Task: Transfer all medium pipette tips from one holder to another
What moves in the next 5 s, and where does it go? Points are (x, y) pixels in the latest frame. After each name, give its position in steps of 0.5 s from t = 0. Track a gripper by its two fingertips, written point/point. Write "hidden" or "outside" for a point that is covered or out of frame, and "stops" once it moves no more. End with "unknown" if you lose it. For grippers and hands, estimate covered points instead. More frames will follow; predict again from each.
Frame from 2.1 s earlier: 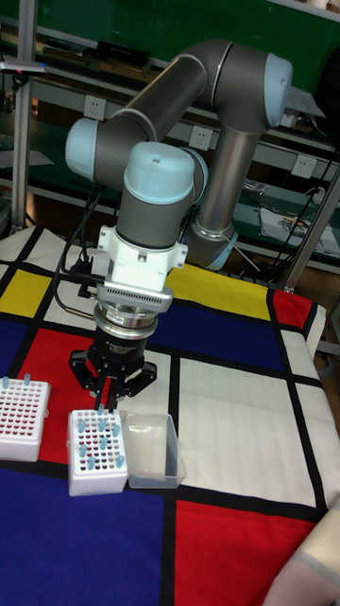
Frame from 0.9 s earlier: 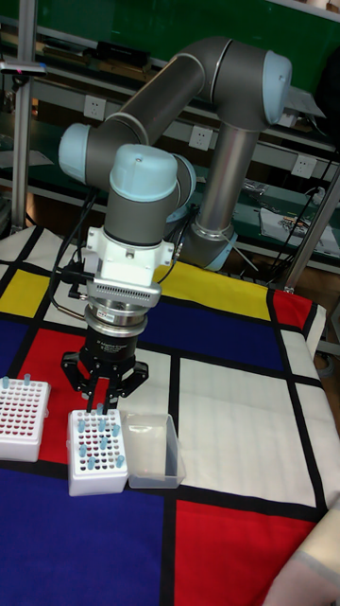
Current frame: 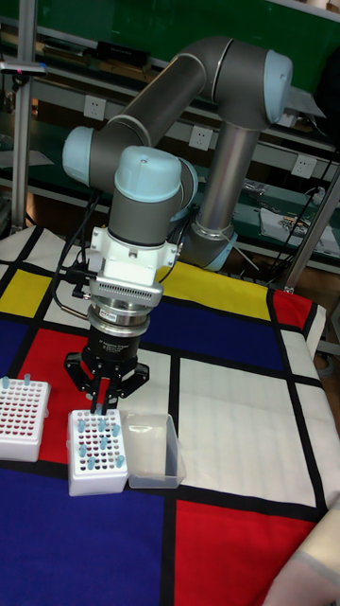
blue pipette tip: (98, 414) (100, 415) (101, 415) (100, 413) (86, 399) (73, 385) (60, 373) (53, 372) (46, 371) (40, 370) (41, 370)
blue pipette tip: (81, 430) (82, 434) (83, 437) (84, 439) stops
white tip holder with clear hinged lid: (122, 452) (124, 454) (125, 457) stops
black two-finger gripper: (92, 413)/(104, 415) (95, 412)/(105, 415) (97, 412)/(107, 414) (96, 409)/(106, 411) (82, 394)/(92, 397) (68, 380)/(78, 382) (56, 368)/(65, 370) (48, 366)/(58, 369) (41, 365)/(51, 367) (35, 364)/(45, 366) (37, 362)/(46, 365)

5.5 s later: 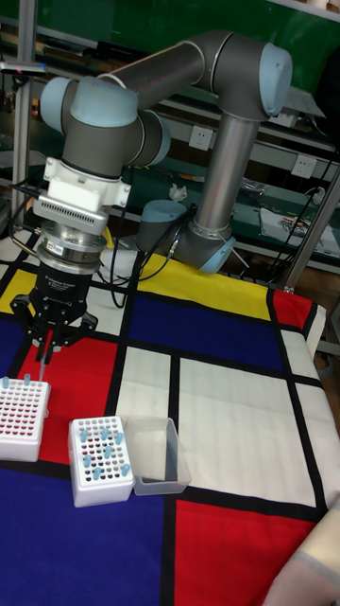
blue pipette tip: (42, 370) (42, 372) (42, 372) (42, 370) (42, 371) (42, 373) (42, 375) (42, 379) (42, 381) (43, 383) (43, 385)
black two-finger gripper: (38, 362)/(47, 364) (38, 364)/(47, 366) (38, 364)/(47, 367) (37, 364)/(46, 366) (37, 365)/(46, 367) (38, 366)/(47, 368) (37, 368)/(47, 371) (37, 373)/(46, 376) (37, 373)/(45, 376) (37, 373)/(43, 374) (37, 372)/(41, 373)

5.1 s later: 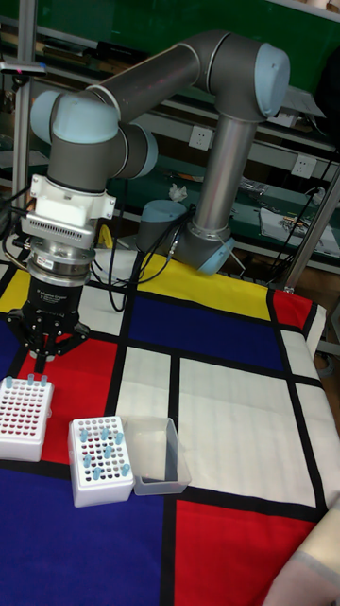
black two-finger gripper: (37, 372)/(41, 373) (29, 366)/(34, 367) (29, 361)/(33, 362) (32, 358)/(36, 359) (38, 366)/(44, 367) (47, 378)/(56, 380) (60, 393)/(70, 396) (72, 408)/(85, 411) (76, 420)/(90, 422) (77, 429)/(91, 430) (75, 432)/(86, 433)

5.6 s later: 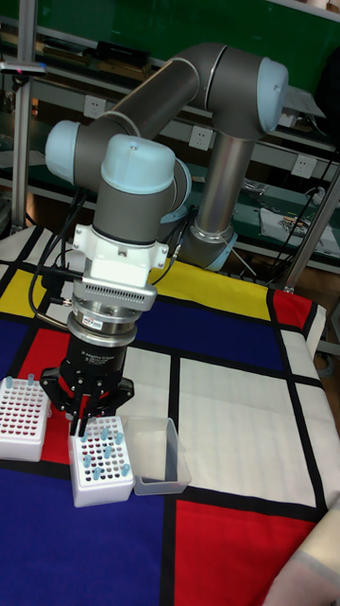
blue pipette tip: (83, 440) (83, 440) (83, 440) (83, 440) (83, 440) (83, 440) (82, 440) (81, 441) (79, 439) (77, 427) (74, 416)
black two-finger gripper: (72, 435)/(81, 436) (77, 431)/(89, 433) (80, 431)/(93, 432) (78, 434)/(92, 436) (78, 435)/(91, 437) (77, 435)/(91, 437) (77, 435)/(89, 437) (77, 435)/(87, 437) (76, 433)/(85, 434) (74, 420)/(83, 422) (71, 408)/(80, 409)

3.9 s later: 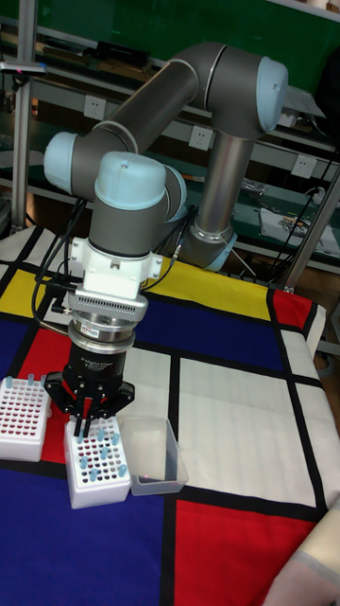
blue pipette tip: (80, 441) (77, 430) (74, 418) (68, 406) (46, 395) (32, 390) (20, 387) (10, 385) (8, 385) (6, 385) (5, 386)
black two-finger gripper: (76, 436)/(86, 437) (74, 423)/(83, 424) (72, 410)/(81, 412) (65, 398)/(74, 400) (43, 386)/(52, 388) (28, 382)/(38, 384) (16, 378)/(26, 381) (6, 376)/(16, 378) (4, 377)/(13, 379) (2, 378)/(11, 379) (1, 378)/(10, 380)

